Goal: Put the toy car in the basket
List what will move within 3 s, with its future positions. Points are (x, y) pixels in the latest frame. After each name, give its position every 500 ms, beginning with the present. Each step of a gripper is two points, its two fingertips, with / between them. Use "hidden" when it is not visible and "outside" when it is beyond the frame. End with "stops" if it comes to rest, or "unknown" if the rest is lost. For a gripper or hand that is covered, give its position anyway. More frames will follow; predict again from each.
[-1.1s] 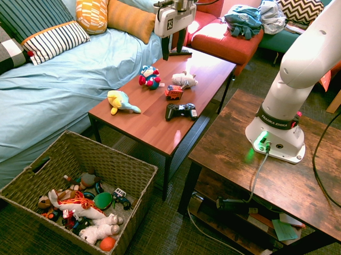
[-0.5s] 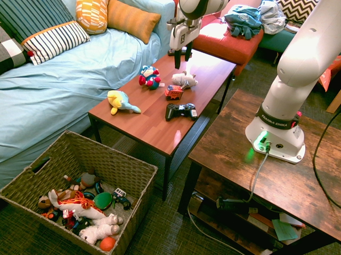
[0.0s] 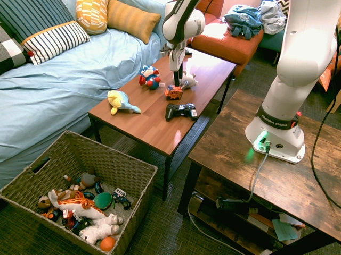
orange toy truck: (174, 92) (174, 92) (174, 92) (174, 92) (160, 77) (130, 102) (94, 141)
robot gripper: (177, 87)/(181, 78) (174, 93)/(176, 84) (172, 96)/(174, 87) (173, 93)/(174, 89) (158, 78)/(159, 73) (127, 98)/(129, 90) (90, 133)/(93, 119)

